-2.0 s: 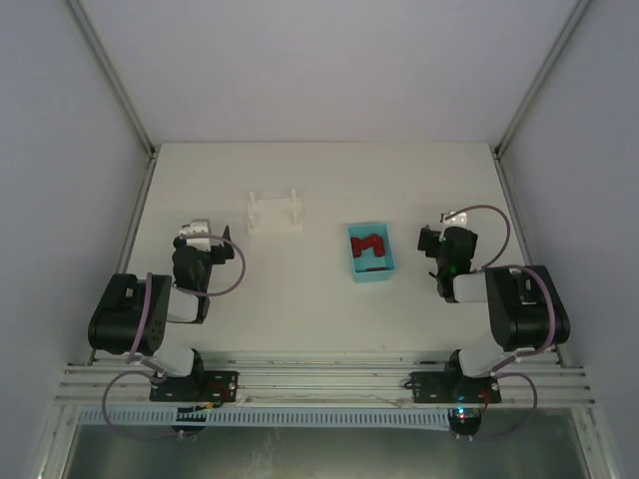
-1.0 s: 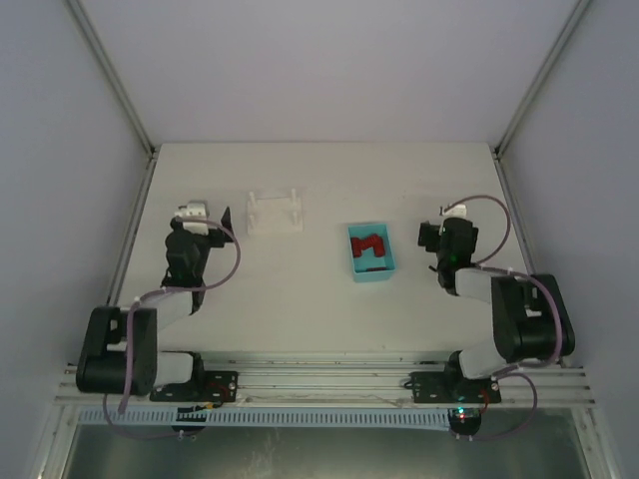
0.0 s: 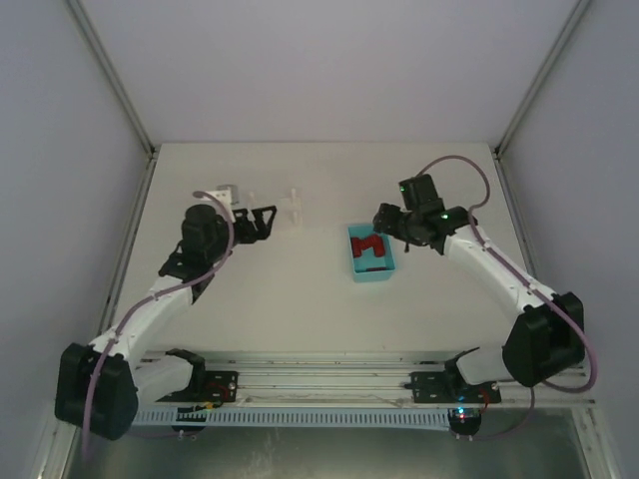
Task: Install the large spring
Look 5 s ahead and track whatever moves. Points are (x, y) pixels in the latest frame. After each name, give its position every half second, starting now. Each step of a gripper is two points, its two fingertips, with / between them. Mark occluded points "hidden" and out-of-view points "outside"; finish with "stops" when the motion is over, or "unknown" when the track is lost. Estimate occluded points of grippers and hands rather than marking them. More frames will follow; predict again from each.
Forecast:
robot's left gripper: (247, 211)/(275, 209) (257, 239)/(288, 242) (256, 233)/(287, 236) (255, 232)/(287, 235) (255, 231)/(287, 235) (255, 231)/(287, 236) (255, 232)/(287, 236) (254, 231)/(287, 236) (256, 231)/(288, 236) (257, 232)/(289, 237) (243, 237)/(275, 237)
robot's right gripper: (376, 220)/(401, 229) (368, 235)/(384, 243) (363, 232)/(378, 241) (364, 227)/(374, 234) (361, 227)/(374, 232) (352, 218)/(367, 221) (355, 224)/(371, 224) (358, 236)/(374, 234) (356, 236)/(371, 234) stops

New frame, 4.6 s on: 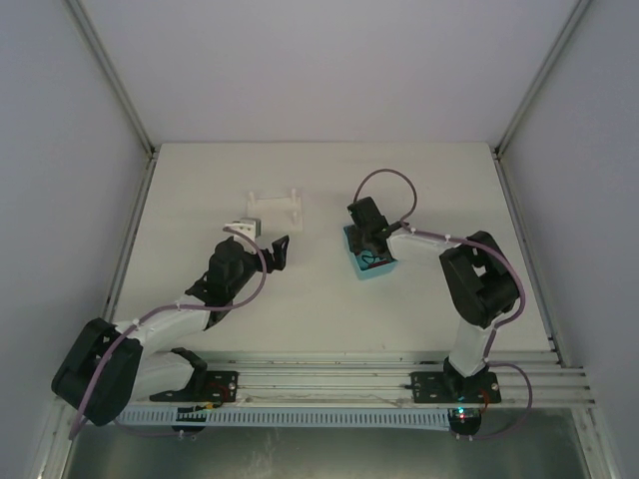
robot's left gripper: (255, 233)/(287, 238) (236, 238)/(268, 236) (227, 240)/(259, 234) (228, 237)/(260, 233) (223, 238)/(256, 234) (223, 237)/(256, 233) (223, 237)/(256, 233) (228, 239)/(261, 237) (258, 240)/(287, 247) stops
robot's right gripper: (356, 234)/(366, 233) (358, 232)/(368, 230) (346, 216)/(356, 213) (305, 211)/(315, 207) (290, 208)/(299, 204) (288, 209)/(298, 205) (289, 220)/(300, 215) (296, 213)/(316, 206) (349, 227)/(365, 223) (365, 242)/(375, 239) (369, 242)/(380, 239)

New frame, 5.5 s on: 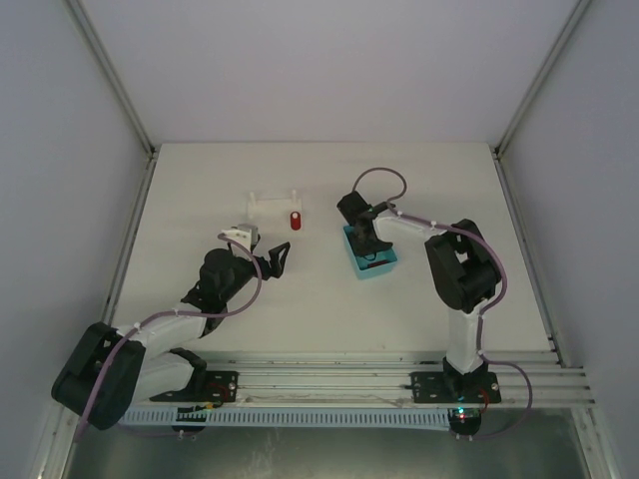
large red spring: hidden hidden hidden hidden (338, 243) (328, 242) (321, 246) (314, 238) (296, 210) hidden hidden
robot's left gripper: (259, 236)/(289, 244) (259, 236)/(289, 244) (258, 237)/(287, 243) (264, 232)/(288, 233) (293, 220)/(308, 225) (320, 243)/(333, 249) (322, 240)/(332, 244) (323, 240)/(330, 243) (290, 201)/(299, 202) (281, 183)/(291, 184) (287, 175)/(297, 176)
robot's right gripper: (366, 248)/(379, 245) (365, 244)/(375, 242) (367, 239)/(377, 237) (361, 234)/(371, 231) (334, 250)/(343, 243) (323, 251)/(330, 242) (319, 255)/(326, 245) (317, 257)/(329, 241) (328, 241)/(361, 220) (364, 239)/(400, 229) (366, 238)/(403, 229)

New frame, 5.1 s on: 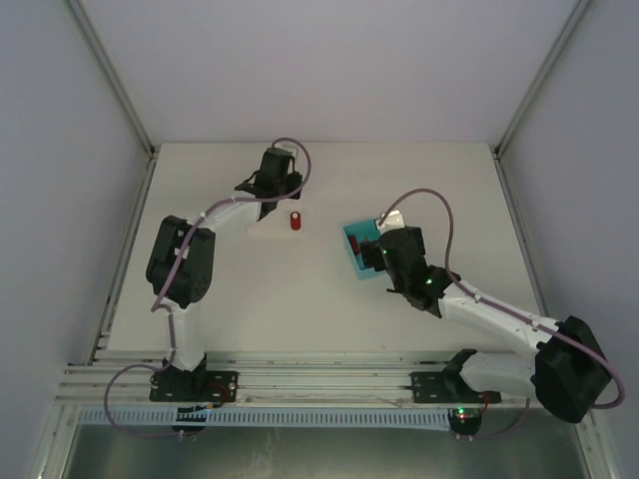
robot's left gripper: (288, 176)/(298, 178) (290, 179)/(300, 181) (291, 184)/(301, 186) (289, 183)/(304, 186) (272, 190)/(304, 192) (261, 230)/(292, 234) (254, 231)/(286, 236) stops
robot's right gripper: (366, 238)/(403, 229) (366, 238)/(403, 229) (365, 238)/(402, 229) (365, 239)/(402, 230) (373, 237)/(398, 235) (363, 239)/(378, 236) (351, 250)/(366, 248) (351, 253)/(366, 250) (359, 251)/(368, 249) (354, 251)/(368, 248) (353, 230)/(371, 229)

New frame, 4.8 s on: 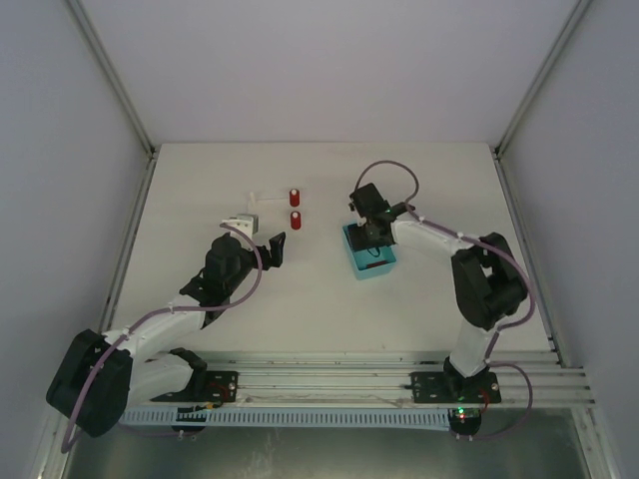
robot's left gripper: (251, 230)/(284, 235) (251, 230)/(284, 236) (251, 231)/(285, 236) (252, 231)/(285, 237) (251, 230)/(284, 236) (251, 229)/(284, 236) (250, 229)/(284, 235) (250, 230)/(283, 236) (248, 235)/(278, 240) (276, 231)/(291, 235) (295, 241)/(308, 248)
robot's right gripper: (353, 241)/(368, 238) (356, 234)/(374, 240) (357, 236)/(371, 249) (354, 233)/(365, 249) (364, 242)/(372, 253) (365, 244)/(375, 256) (366, 243)/(374, 251) (361, 224)/(371, 229) (354, 216)/(365, 213) (316, 251)/(322, 241) (311, 259)/(315, 247)

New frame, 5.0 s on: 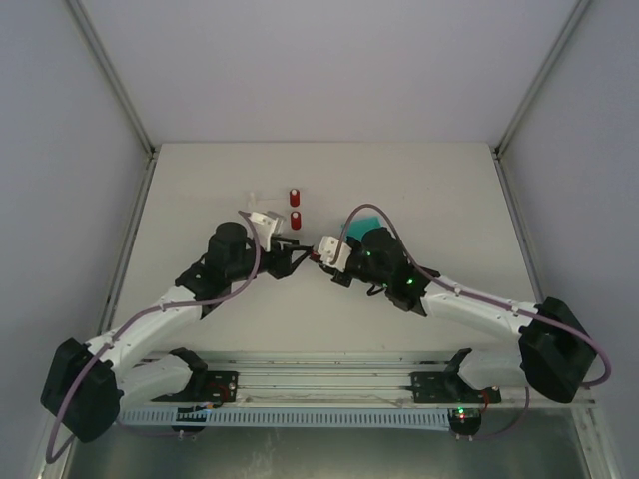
large red spring: (316, 256) (311, 260) (308, 261) (309, 238) (284, 204) hidden hidden hidden hidden hidden (253, 198)
robot's left gripper: (298, 243)/(310, 250) (310, 251)/(320, 257) (315, 254)/(321, 257) (303, 231)/(311, 234) (272, 197)/(282, 199) (251, 183)/(261, 184) (245, 188)/(255, 189) (244, 183)/(254, 184) (244, 181)/(254, 182) (245, 184)/(255, 185) (247, 192)/(258, 193)
robot's right gripper: (310, 259)/(315, 247) (309, 263)/(313, 251) (309, 264)/(313, 251) (314, 263)/(338, 231) (345, 234)/(381, 221) (366, 237)/(403, 231) stops

